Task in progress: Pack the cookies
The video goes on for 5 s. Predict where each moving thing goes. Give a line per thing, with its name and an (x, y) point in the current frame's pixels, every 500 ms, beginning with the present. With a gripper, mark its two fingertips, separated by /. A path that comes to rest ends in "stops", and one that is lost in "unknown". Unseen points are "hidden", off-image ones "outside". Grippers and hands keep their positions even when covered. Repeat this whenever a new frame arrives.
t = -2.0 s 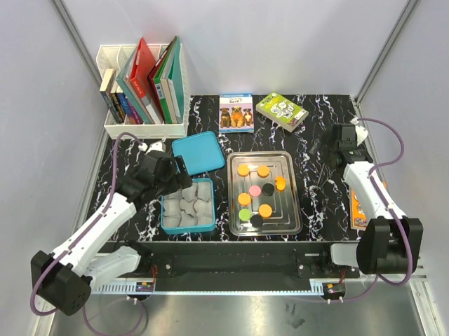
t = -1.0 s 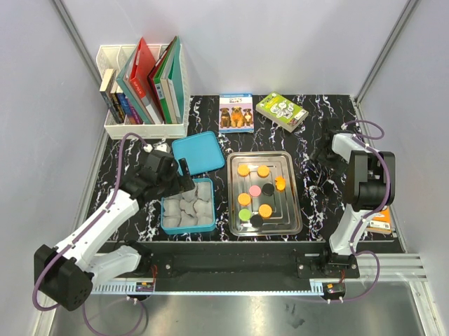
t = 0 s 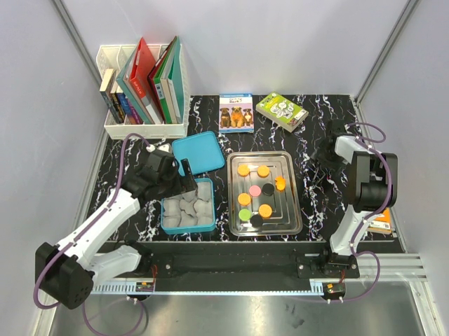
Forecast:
black tongs: (321, 177) (321, 177) (322, 175) (312, 156) (290, 169) (289, 190) (290, 202) (288, 203) (286, 202) (286, 202) (275, 187)
orange fish-shaped cookie: (280, 183) (280, 183) (280, 183) (280, 183) (280, 183) (280, 183) (280, 183) (280, 183) (282, 183) (281, 183) (265, 168)
robot's left gripper: (173, 192)/(196, 186) (173, 194)/(196, 187) (175, 196)/(197, 189) (175, 196)/(197, 189) (175, 196)/(197, 189) (175, 198)/(197, 191) stops
robot's right gripper: (317, 164)/(332, 174) (318, 167)/(330, 175) (324, 170)/(324, 170) (314, 161)/(314, 161) (289, 181)/(289, 181) (290, 203)/(290, 203) (288, 211)/(293, 211) (285, 214)/(295, 215) (283, 210)/(292, 211) (283, 210)/(290, 211) (280, 190)/(287, 191)

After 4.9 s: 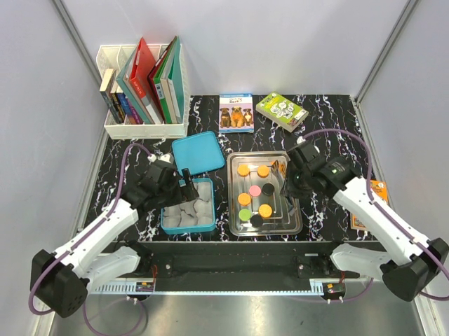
black tongs: (285, 186) (240, 191) (225, 195) (219, 198) (222, 198) (232, 190) (255, 186) (257, 184) (251, 183) (249, 184) (251, 186)
orange fish-shaped cookie: (279, 167) (220, 171) (209, 179) (204, 184) (206, 189) (204, 192) stops
robot's left gripper: (175, 201)/(197, 194) (162, 187)/(186, 179) (152, 188)/(177, 180) (152, 192)/(176, 184) (152, 192)/(177, 184) (153, 192)/(178, 184) (157, 194)/(181, 186) stops
robot's right gripper: (283, 194)/(290, 195) (243, 198)/(249, 197) (222, 202)/(228, 201) (221, 205)/(227, 203) (222, 206)/(231, 203) (228, 198)/(237, 196) (260, 190)/(269, 190) (254, 189)/(267, 188) (250, 186)/(263, 185) (249, 188)/(258, 187) (251, 191)/(260, 191)

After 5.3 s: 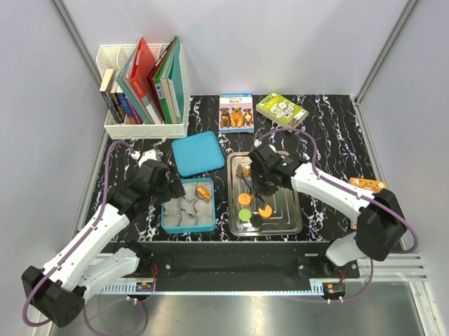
black tongs: (251, 188) (238, 177) (218, 190) (207, 200) (203, 209) (198, 212) (193, 211) (193, 212) (196, 212) (200, 213) (205, 215)
round orange cookie: (246, 171) (224, 158) (205, 176) (194, 190) (191, 196) (191, 199) (191, 200) (191, 200) (190, 200) hidden hidden
robot's left gripper: (158, 196)/(182, 189) (158, 196)/(182, 188) (149, 192)/(173, 183) (148, 194)/(173, 184) stops
robot's right gripper: (253, 192)/(260, 192) (245, 178)/(252, 177) (218, 204)/(225, 202) (209, 209)/(216, 206) (205, 209)/(219, 203) (208, 202)/(222, 196) (214, 226)/(232, 210) (207, 226)/(221, 209) (200, 221)/(213, 203) (197, 223)/(210, 206) (201, 223)/(211, 211)

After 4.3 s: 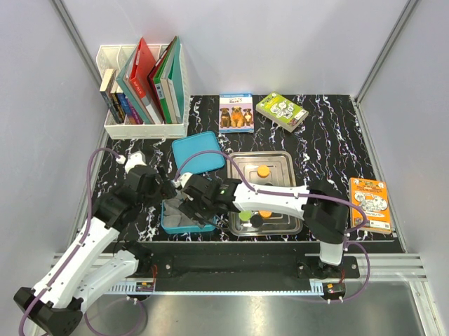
black tongs: (199, 213) (204, 214) (209, 216) (212, 212) (230, 192) (266, 188) (270, 188) (269, 189) (266, 187) (266, 187) (261, 189)
robot's left gripper: (149, 197)/(173, 187) (148, 197)/(173, 188) (149, 197)/(173, 188) (149, 197)/(173, 188) (149, 197)/(173, 188) (155, 195)/(179, 186) (159, 196)/(182, 188) stops
robot's right gripper: (198, 221)/(210, 205) (198, 223)/(210, 208) (204, 221)/(211, 213) (206, 215)/(211, 208) (226, 197)/(227, 197) (264, 189)/(264, 189) (266, 191)/(270, 192) (263, 192)/(274, 192) (261, 190)/(275, 191) (262, 191)/(274, 192) (262, 192)/(271, 192)

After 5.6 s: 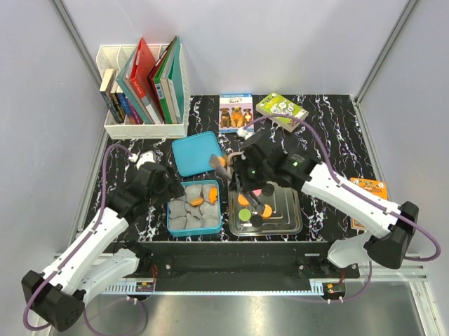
black tongs: (238, 185) (215, 204) (201, 220) (199, 223) (196, 221) (215, 215) (261, 206) (266, 209) (271, 209) stops
round orange cookie: (220, 162) (198, 188) (183, 206) (182, 211) (179, 209) stops
robot's left gripper: (159, 197)/(182, 188) (150, 194)/(173, 185) (148, 196)/(172, 186) (148, 196)/(172, 186) (148, 196)/(172, 186) (149, 196)/(173, 186) (156, 195)/(180, 186) stops
robot's right gripper: (231, 188)/(239, 187) (212, 211)/(220, 208) (198, 228)/(205, 224) (197, 231)/(206, 226) (191, 230)/(204, 222) (209, 218)/(222, 212) (256, 212)/(270, 211) (258, 212)/(272, 212) (263, 208)/(276, 210) (265, 211)/(278, 213) (263, 213)/(274, 216)

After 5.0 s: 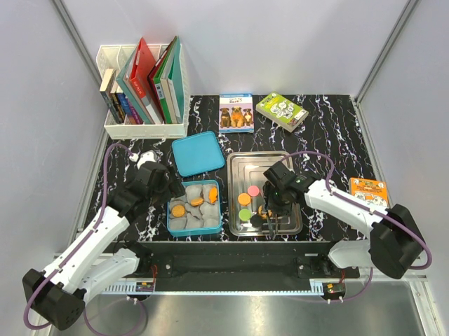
black tongs: (272, 212) (269, 205) (255, 188) (225, 203) (222, 220) (229, 226) (229, 227) (234, 219) (259, 195) (276, 183) (314, 158)
round black cookie: (268, 189) (265, 184) (245, 168) (209, 186) (202, 206) (211, 212) (213, 220) (213, 223) stops
robot's right gripper: (263, 213)/(275, 216) (263, 211)/(271, 212) (253, 188)/(260, 190) (222, 206)/(230, 205) (218, 226)/(226, 223) (227, 233)/(235, 231) (222, 232)/(234, 227) (224, 225)/(236, 220) (250, 198)/(261, 198) (267, 187)/(270, 188) (309, 166)/(311, 168)

